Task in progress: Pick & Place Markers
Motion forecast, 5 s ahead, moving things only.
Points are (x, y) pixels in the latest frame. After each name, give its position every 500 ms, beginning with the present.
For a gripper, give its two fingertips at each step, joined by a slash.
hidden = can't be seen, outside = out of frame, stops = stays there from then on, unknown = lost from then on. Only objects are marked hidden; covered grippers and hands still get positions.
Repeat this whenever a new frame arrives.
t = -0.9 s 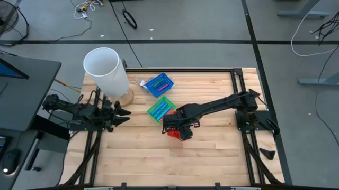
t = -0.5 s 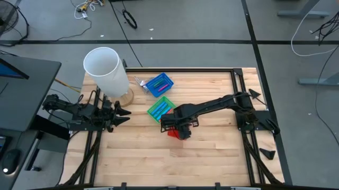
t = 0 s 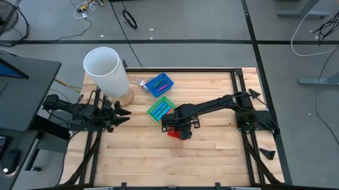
robot's right gripper: (184, 129)/(180, 129) (177, 122)/(174, 120) (181, 104)/(181, 100) (200, 96)/(201, 93) (209, 93)/(210, 90) (213, 94)/(215, 91) stops

